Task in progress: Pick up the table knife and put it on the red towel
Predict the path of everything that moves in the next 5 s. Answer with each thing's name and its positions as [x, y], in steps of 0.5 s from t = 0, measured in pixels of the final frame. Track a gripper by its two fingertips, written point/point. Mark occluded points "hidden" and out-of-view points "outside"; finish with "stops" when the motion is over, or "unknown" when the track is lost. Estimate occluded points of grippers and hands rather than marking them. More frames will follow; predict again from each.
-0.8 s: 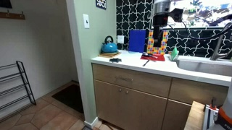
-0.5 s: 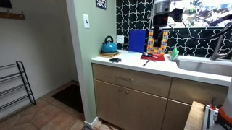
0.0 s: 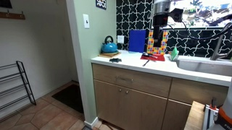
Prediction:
gripper: [159, 48]/[156, 47] [159, 48]/[156, 47] [159, 45]/[157, 45] [166, 42]/[162, 41] [171, 41]/[165, 41] [168, 46]/[162, 47] [165, 49]/[159, 50] [165, 50]/[158, 51] [163, 55]/[157, 57] [160, 58]/[154, 59] [158, 59]/[153, 61]

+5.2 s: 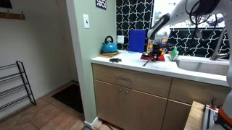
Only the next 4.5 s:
silver table knife: [152, 60] [152, 60] [154, 58] [157, 56] [157, 56] [156, 57] stops
gripper: [157, 60]/[153, 61] [156, 61]/[154, 62] [157, 59]/[156, 59] [161, 56]/[160, 57] [161, 55]/[160, 56] [158, 55]/[157, 56] [158, 59]/[158, 60] [158, 58]/[157, 60] [159, 55]/[157, 57] [161, 49]/[156, 50]

